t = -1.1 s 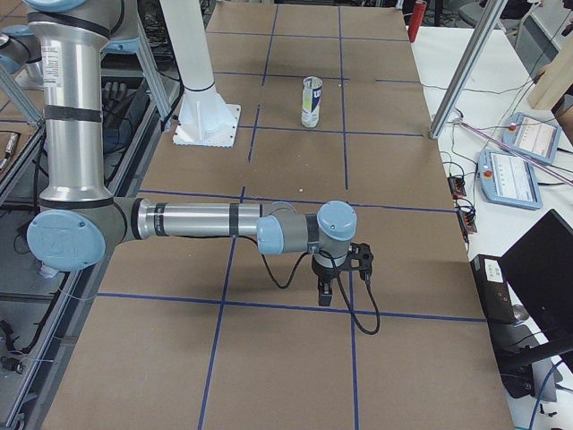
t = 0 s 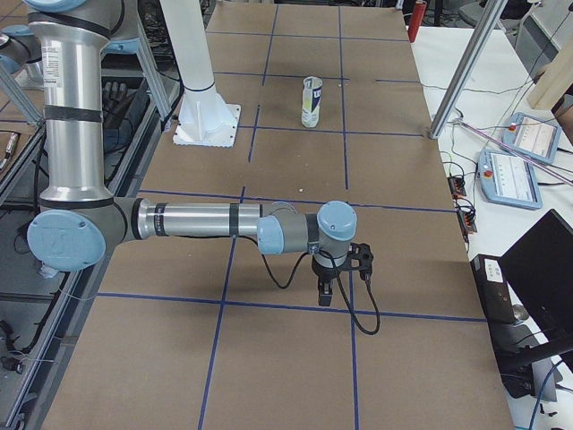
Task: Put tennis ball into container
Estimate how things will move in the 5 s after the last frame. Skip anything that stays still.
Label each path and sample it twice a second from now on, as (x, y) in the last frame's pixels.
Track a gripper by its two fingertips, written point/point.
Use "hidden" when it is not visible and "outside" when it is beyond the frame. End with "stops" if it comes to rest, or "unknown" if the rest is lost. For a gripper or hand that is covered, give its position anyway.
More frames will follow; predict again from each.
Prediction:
left gripper: outside outside (323, 70)/(323, 61) (317, 80)/(318, 72) (313, 90)/(313, 82) (313, 92)/(314, 84) (314, 93)/(314, 86) (315, 93)/(315, 86) (318, 85)/(317, 78) (320, 76)/(319, 69) (321, 71)/(319, 64)

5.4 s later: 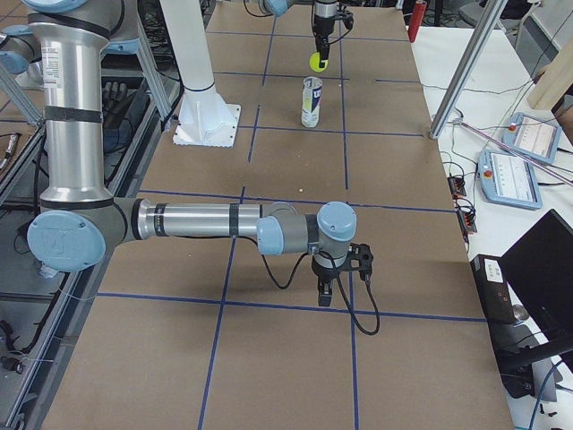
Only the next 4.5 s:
yellow tennis ball: (318, 62) (316, 72) (314, 82) (312, 87) stops

